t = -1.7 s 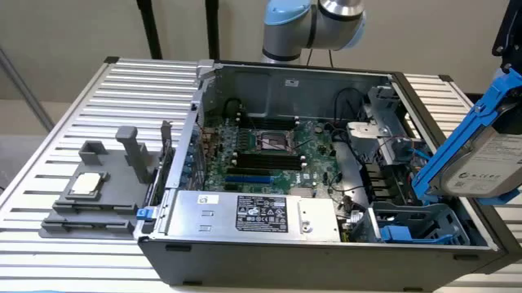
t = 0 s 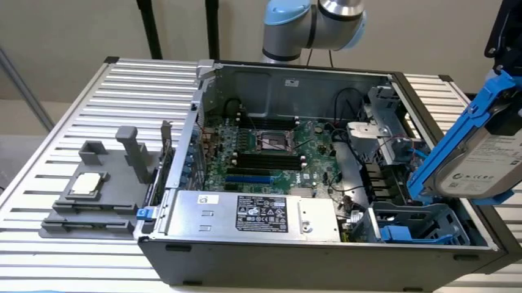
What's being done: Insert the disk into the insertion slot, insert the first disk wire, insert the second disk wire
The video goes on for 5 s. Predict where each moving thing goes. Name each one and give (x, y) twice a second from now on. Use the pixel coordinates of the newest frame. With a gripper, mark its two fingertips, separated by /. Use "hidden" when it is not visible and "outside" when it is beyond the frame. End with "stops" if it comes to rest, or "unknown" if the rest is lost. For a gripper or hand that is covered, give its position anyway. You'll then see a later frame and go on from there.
hard disk in blue caddy: (493, 145) (484, 150) (474, 154) (465, 159) (462, 164) (458, 167) (455, 170) (454, 171) (452, 174) stops
gripper: (487, 110)/(502, 127) (469, 115)/(483, 132) (458, 121)/(471, 138) (454, 130)/(466, 147) (451, 137)/(463, 154) (447, 140)/(458, 158) (444, 144)/(455, 162) (443, 145)/(454, 163) (441, 149)/(452, 166) stops

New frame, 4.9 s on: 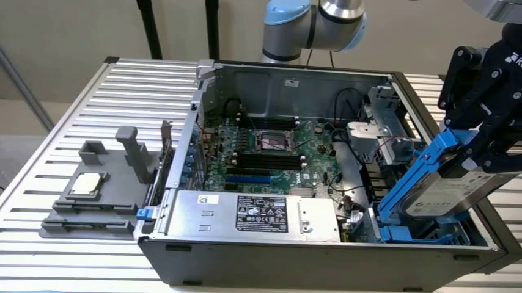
hard disk in blue caddy: (449, 177) (448, 177) (447, 178) (446, 179) (445, 180) (445, 181) (444, 182) (443, 183) stops
gripper: (440, 152)/(451, 170) (439, 153)/(450, 171) (438, 154)/(448, 172) (437, 155)/(447, 173) (437, 156)/(447, 174) (437, 158)/(447, 176) (436, 159)/(446, 178) (434, 160)/(444, 178) (433, 160)/(442, 178) stops

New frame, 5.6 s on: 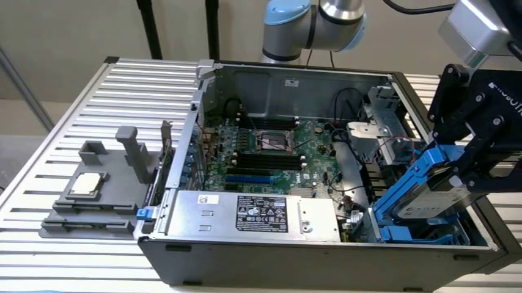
hard disk in blue caddy: (439, 185) (439, 184) (439, 183) (441, 181) (443, 180) (442, 182) (441, 185) (440, 187) (439, 188) (428, 199) (412, 216)
gripper: (428, 159)/(440, 183) (428, 160)/(439, 182) (432, 159)/(441, 177) (435, 156)/(444, 174) (436, 158)/(445, 176) (435, 161)/(444, 179) (433, 163)/(442, 181) (433, 165)/(442, 183) (431, 167)/(440, 185) (429, 169)/(437, 187) (428, 170)/(437, 188)

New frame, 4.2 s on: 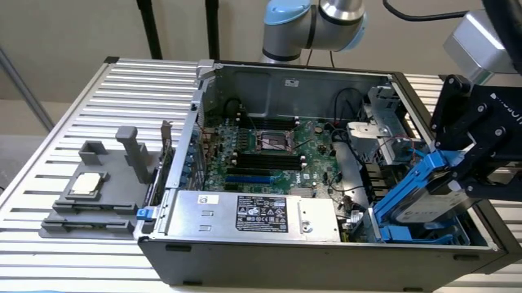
hard disk in blue caddy: (438, 189) (422, 206) (405, 223) (399, 230) stops
gripper: (430, 168)/(439, 186) (428, 170)/(437, 188) (426, 167)/(438, 191) (426, 167)/(438, 191) (428, 167)/(440, 191) (431, 174)/(437, 184) (434, 179)/(434, 179) (434, 179)/(434, 179) (434, 179)/(434, 179) (436, 179)/(436, 179) (451, 182)/(451, 182)

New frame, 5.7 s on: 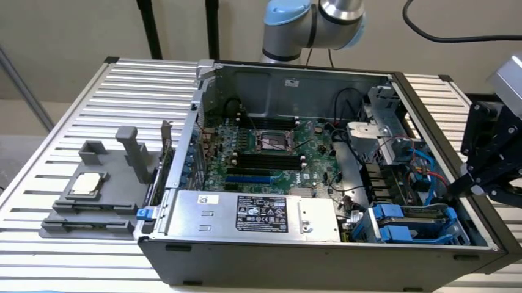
gripper: (459, 188)/(459, 189) (454, 191)/(454, 192) (447, 191)/(448, 192) (440, 189)/(440, 189) (432, 185)/(432, 185) (426, 180)/(427, 183) (421, 176)/(426, 186) (412, 176)/(416, 186) (413, 180)/(418, 189) (419, 188)/(423, 198) (429, 191)/(434, 201)

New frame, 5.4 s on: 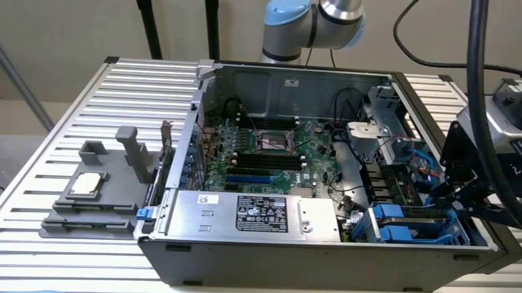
gripper: (438, 193)/(443, 203) (444, 195)/(450, 207) (443, 193)/(452, 209) (442, 194)/(450, 210) (441, 194)/(450, 211) (441, 193)/(450, 210) (440, 192)/(449, 208) (440, 191)/(449, 207) (439, 191)/(448, 207) (438, 190)/(448, 206) (441, 195)/(444, 200)

